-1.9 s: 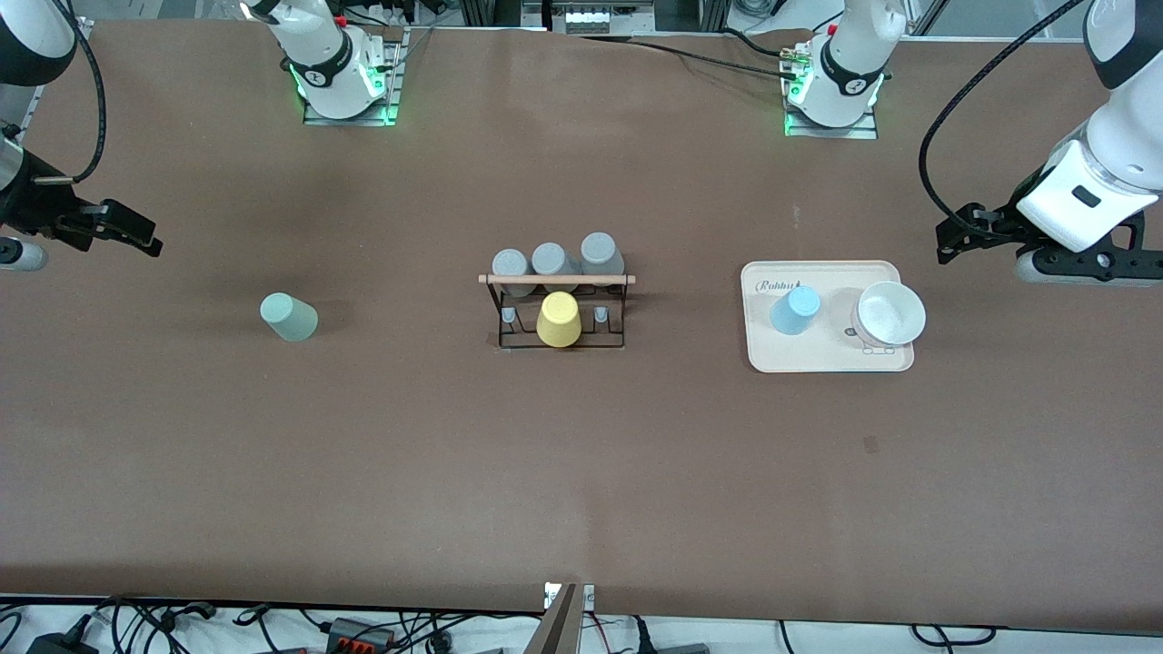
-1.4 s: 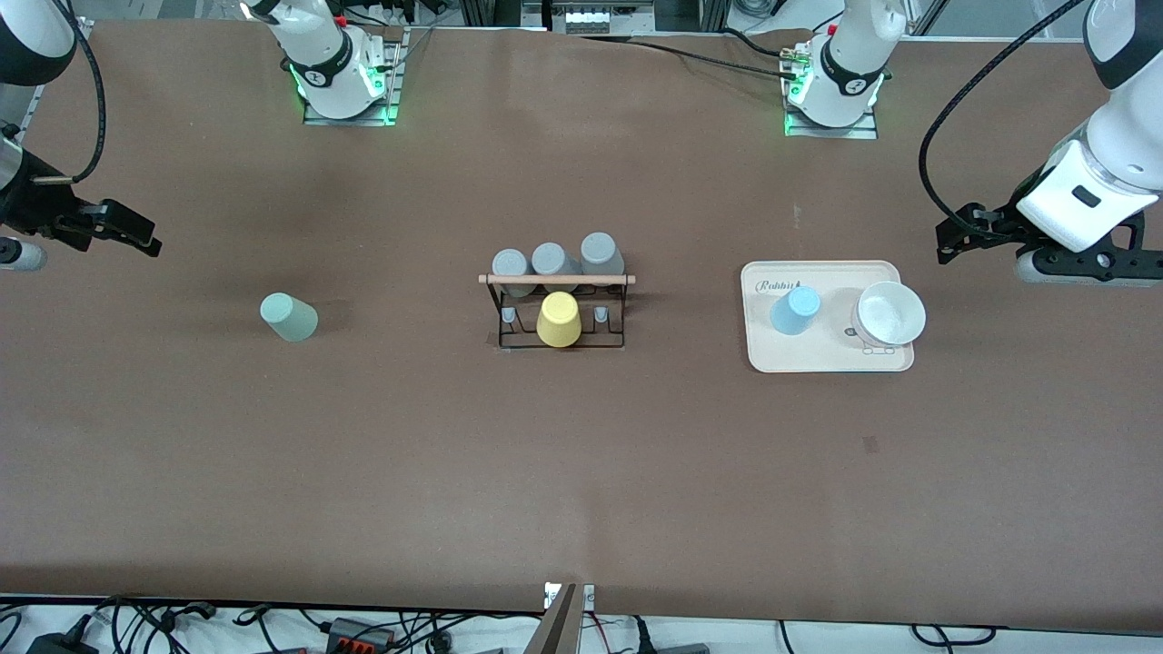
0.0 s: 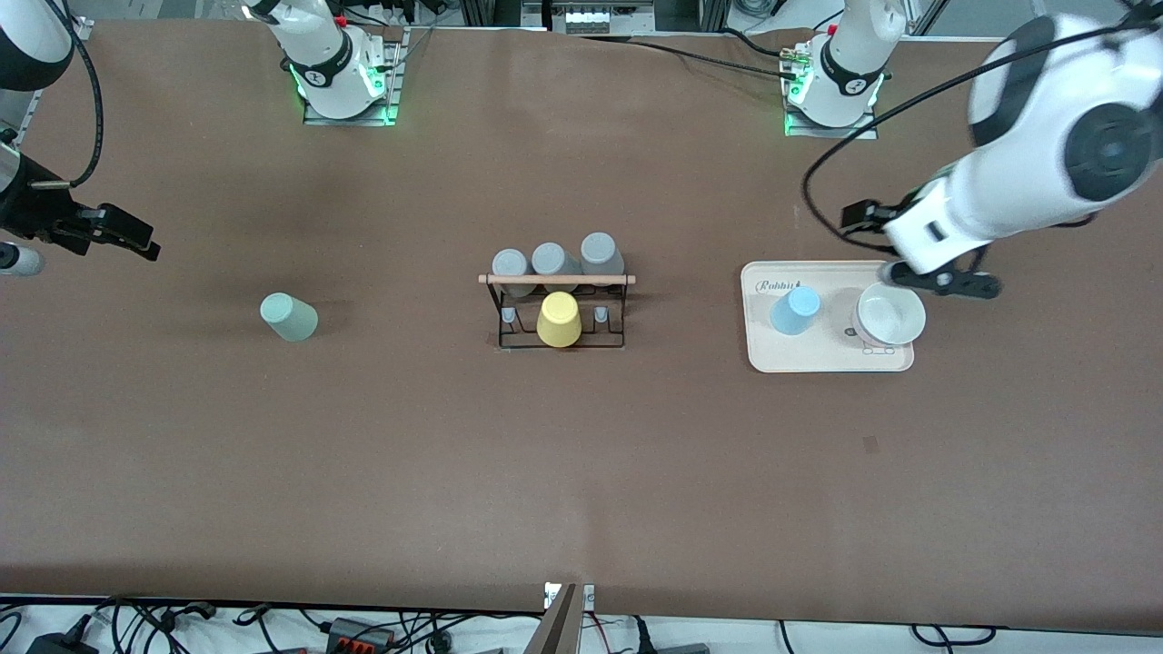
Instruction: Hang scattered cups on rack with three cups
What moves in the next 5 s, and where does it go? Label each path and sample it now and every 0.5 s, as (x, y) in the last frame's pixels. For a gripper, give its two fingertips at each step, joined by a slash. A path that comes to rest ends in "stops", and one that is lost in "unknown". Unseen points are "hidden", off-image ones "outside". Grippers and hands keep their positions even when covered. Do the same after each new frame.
light blue cup: (794, 311) (794, 311) (794, 311) (794, 311) (801, 314) (819, 318) (820, 323) hidden hidden hidden hidden
robot's left gripper: (849, 230)/(911, 240) (801, 291)/(854, 297) (783, 300)/(832, 306) (774, 307)/(821, 313) (779, 311)/(813, 316) (805, 312)/(843, 317) (774, 312)/(819, 319) (660, 312)/(703, 312) (594, 315)/(636, 313) (583, 313)/(623, 311) (583, 322)/(622, 322)
robot's right gripper: (89, 249)/(153, 254) (88, 249)/(153, 255) (88, 250)/(153, 255) (89, 249)/(154, 254) (89, 249)/(154, 253) (87, 249)/(152, 254) (84, 249)/(150, 254) (90, 251)/(155, 255) (97, 251)/(161, 256) (104, 248)/(167, 252) (152, 271)/(209, 274)

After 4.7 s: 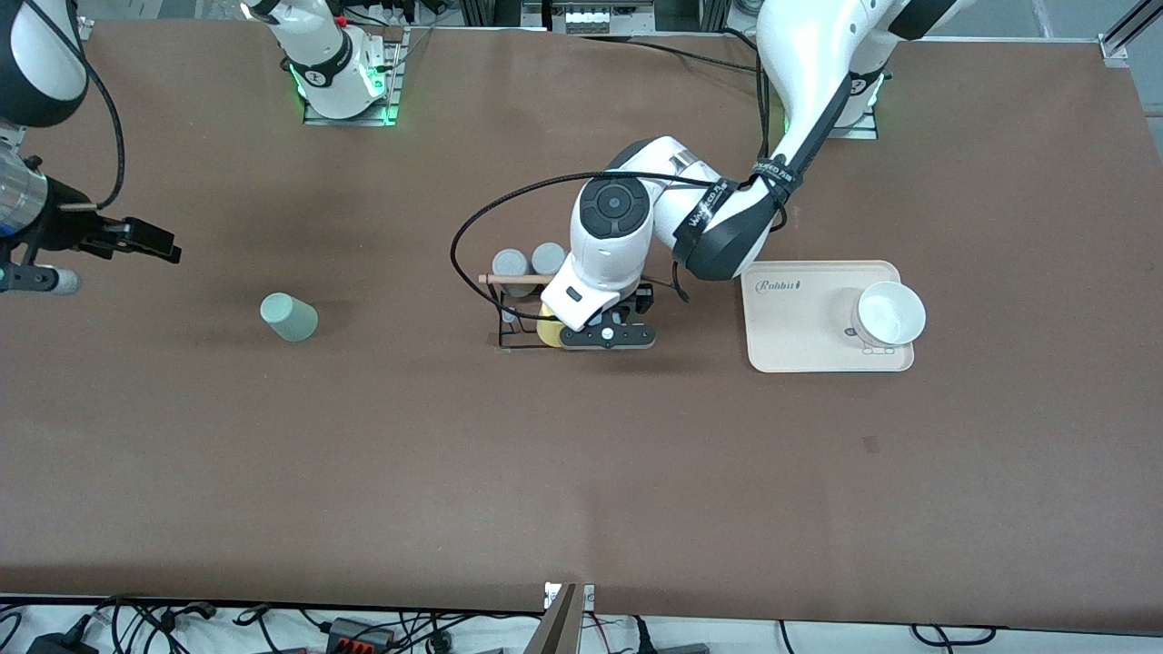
mint green cup: (289, 316) (289, 316) (289, 316) (289, 316) (289, 316) (297, 316) (312, 316) (345, 313) (433, 307) (469, 315) (499, 316)
robot's left gripper: (580, 316)/(619, 315) (587, 325)/(625, 325) (590, 327)/(627, 327) (586, 335)/(631, 335) (612, 331)/(668, 328) (726, 301)/(794, 303) (826, 281)/(901, 286) (847, 259)/(914, 278) (871, 246)/(937, 269) stops
robot's right gripper: (115, 253)/(176, 258) (199, 297)/(253, 297) (249, 312)/(297, 310) (246, 310)/(293, 309) (250, 310)/(295, 309) (259, 311)/(290, 310) (243, 313)/(277, 311) (315, 304)/(352, 300) (402, 291)/(441, 289) (449, 301)/(486, 301) (470, 305)/(506, 305)

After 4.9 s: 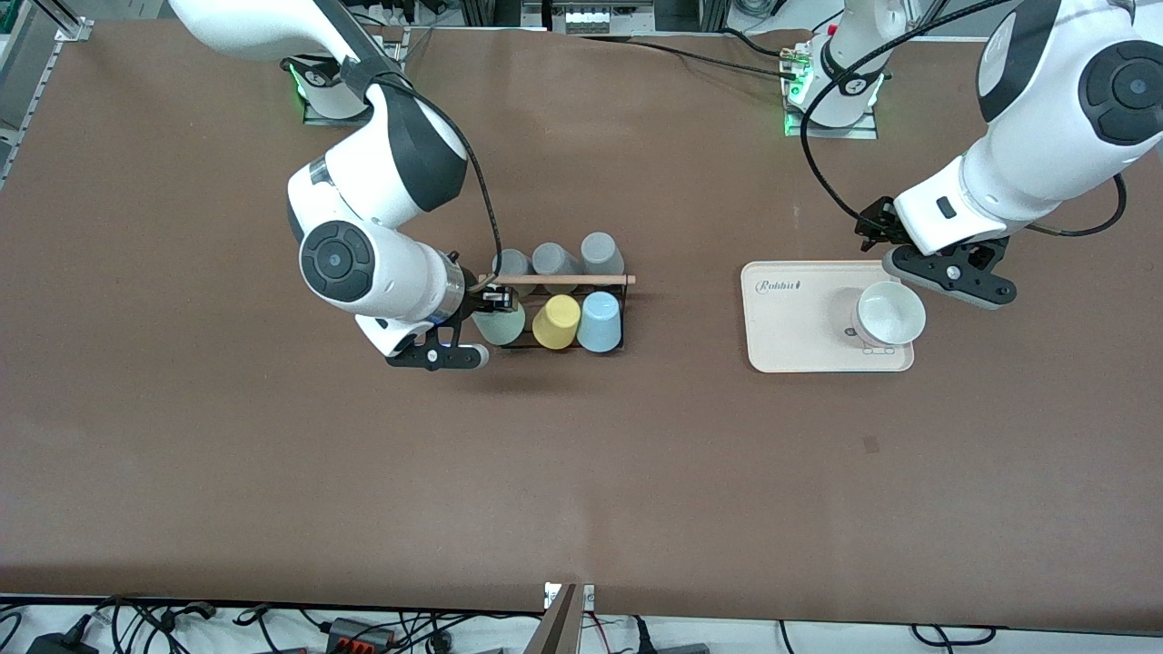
robot's right gripper: (469, 305)/(505, 306) (476, 305)/(512, 305) (481, 305)/(516, 306) (481, 315)/(522, 317) (462, 329)/(517, 333) (312, 344)/(368, 360) (180, 295)/(237, 318) (136, 262)/(195, 279) (133, 260)/(193, 275) (134, 265)/(197, 276) (141, 267)/(206, 273)

